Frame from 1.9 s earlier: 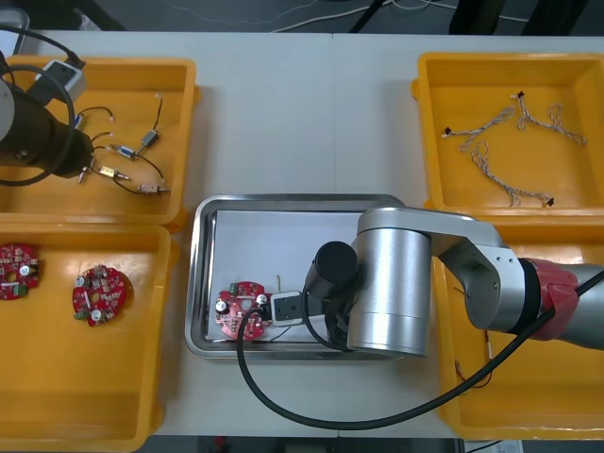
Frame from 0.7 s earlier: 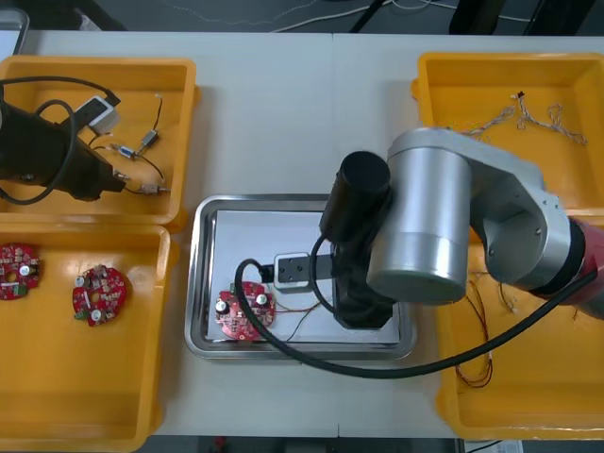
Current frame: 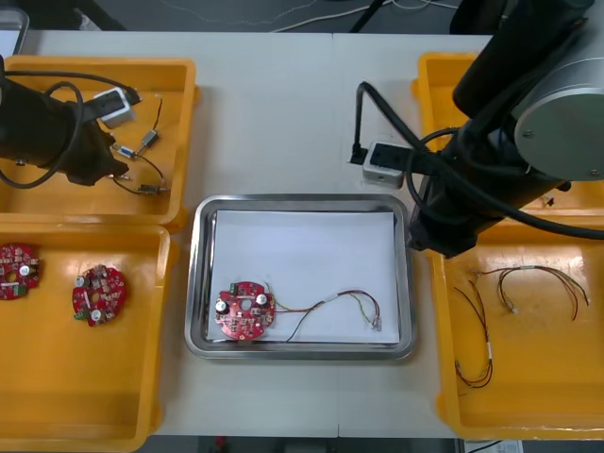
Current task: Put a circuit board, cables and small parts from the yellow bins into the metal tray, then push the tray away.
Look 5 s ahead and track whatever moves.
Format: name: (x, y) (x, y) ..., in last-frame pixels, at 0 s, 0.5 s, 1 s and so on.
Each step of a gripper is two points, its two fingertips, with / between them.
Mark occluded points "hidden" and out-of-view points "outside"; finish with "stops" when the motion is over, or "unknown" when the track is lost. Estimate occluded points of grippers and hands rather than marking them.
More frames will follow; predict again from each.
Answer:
robot's left gripper: (126, 169)/(114, 145) (130, 182)/(120, 159) (129, 171)/(118, 149) (132, 167)/(120, 146) (138, 182)/(130, 161) (146, 182)/(137, 161) (153, 180)/(144, 159) (152, 195)/(142, 174) (160, 197)/(151, 177) (162, 196)/(154, 179) (160, 192)/(157, 186)
robot's right gripper: (411, 246)/(420, 214) (457, 229)/(479, 207) (489, 208)/(520, 194) (509, 191)/(541, 182) (506, 162)/(537, 154) (510, 158)/(539, 149) (495, 171)/(522, 160) (497, 186)/(516, 168) (495, 192)/(514, 174) stops

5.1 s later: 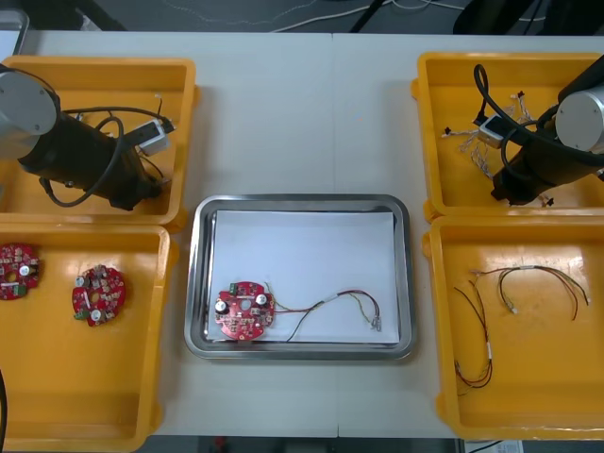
small metal solenoid with black wire: (148, 187) (140, 183) (129, 167) (112, 136) (95, 124) (89, 140) (106, 174) (147, 200) (182, 209) (207, 220) (220, 233)
white twisted cable: (503, 180) (504, 180) (503, 179) (509, 170) (533, 157) (539, 144) (527, 145) (516, 165) (513, 170) stops
robot's left gripper: (160, 192)/(157, 186) (158, 195)/(156, 190) (140, 172)/(138, 166) (123, 138)/(120, 132) (99, 131)/(97, 123) (97, 145)/(93, 137) (122, 178)/(115, 172) (160, 201)/(151, 199) (196, 205)/(187, 202) (216, 218)/(208, 215) (232, 232)/(224, 230)
robot's right gripper: (495, 195)/(513, 178) (494, 190)/(504, 181) (495, 184)/(496, 183) (505, 171)/(505, 171) (531, 159)/(531, 159) (533, 135)/(534, 135) (523, 137)/(523, 136) (508, 170)/(509, 170) stops

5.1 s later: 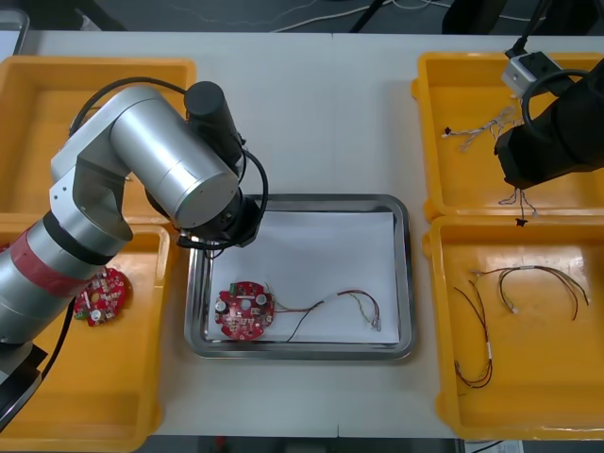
small metal solenoid with black wire: (223, 235) (223, 235) (223, 241) (222, 246) stops
white twisted cable: (513, 170) (513, 170) (513, 170) (513, 170) (513, 170) (508, 177) (484, 191) (430, 212) (368, 227) hidden hidden
robot's left gripper: (233, 233)/(225, 231) (235, 231)/(227, 230) (234, 236)/(226, 234) (234, 241)/(224, 239) (248, 243)/(220, 237) (244, 231)/(214, 226) (197, 189)/(165, 188) (145, 170)/(113, 166) (110, 157)/(78, 155) (91, 146)/(59, 146) (87, 153)/(59, 142)
robot's right gripper: (507, 172)/(508, 171) (507, 172)/(508, 171) (507, 172)/(508, 171) (507, 172)/(508, 171) (507, 172)/(508, 171) (507, 172)/(508, 172) (485, 190)/(486, 190) (425, 219)/(426, 218) (373, 226)/(373, 225) (337, 232)/(337, 231) (332, 251)/(332, 250)

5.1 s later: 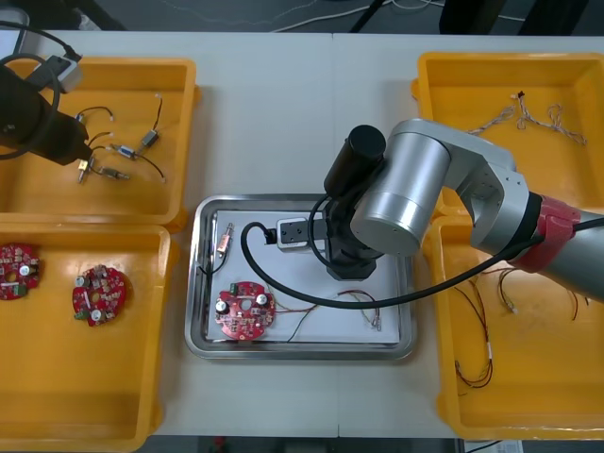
robot's left gripper: (88, 155)/(61, 144) (89, 167)/(62, 161) (89, 173)/(64, 170) (85, 167)/(59, 164) (82, 173)/(59, 171) (83, 176)/(60, 173) (94, 181)/(77, 178) (90, 176)/(87, 175) (79, 179)/(77, 177) (77, 183)/(67, 178) (78, 196)/(56, 186)
robot's right gripper: (332, 253)/(332, 252) (335, 266)/(332, 238) (333, 260)/(332, 231) (361, 243)/(363, 214) (389, 212)/(406, 187) (420, 208)/(449, 192) (472, 217)/(504, 207) (533, 225)/(568, 220) (564, 234)/(600, 234) (571, 239)/outside (575, 244)/outside

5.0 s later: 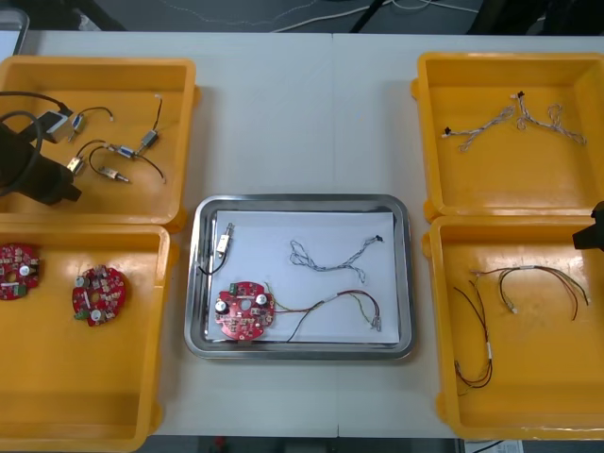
small metal solenoid with black wire: (76, 163) (76, 163) (76, 163) (76, 163) (76, 163) (76, 163) (76, 163) (76, 162) (76, 162) (74, 150) (74, 137)
robot's left gripper: (78, 196)/(56, 186) (72, 171)/(49, 160) (76, 169)/(53, 158) (76, 162)/(53, 151) (76, 167)/(54, 157) (79, 167)/(57, 156) (89, 169)/(69, 159) (80, 167)/(74, 165) (81, 171)/(75, 168) (81, 158)/(74, 154) (82, 147)/(75, 143)

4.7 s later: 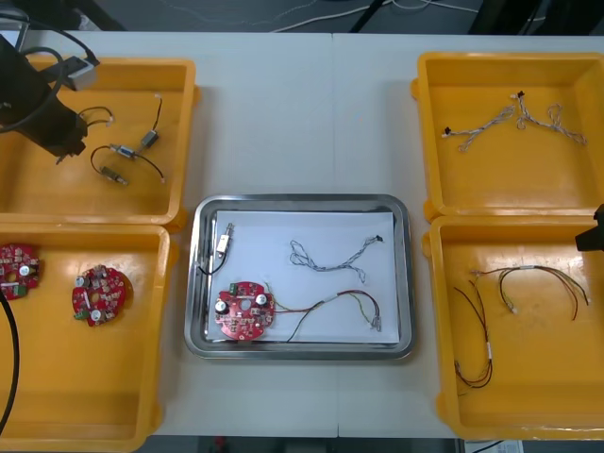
small metal solenoid with black wire: (73, 142) (76, 133) (108, 123) (157, 120) (193, 138) (210, 177) (221, 221) hidden hidden hidden hidden
robot's left gripper: (80, 150)/(74, 146) (82, 142)/(74, 140) (110, 122)/(101, 119) (161, 125)/(152, 124) (204, 140)/(194, 141) (218, 187)/(209, 187) (221, 226)/(212, 225) (246, 228)/(237, 227) (251, 241)/(242, 240) (250, 245)/(242, 244) (261, 248)/(232, 243)

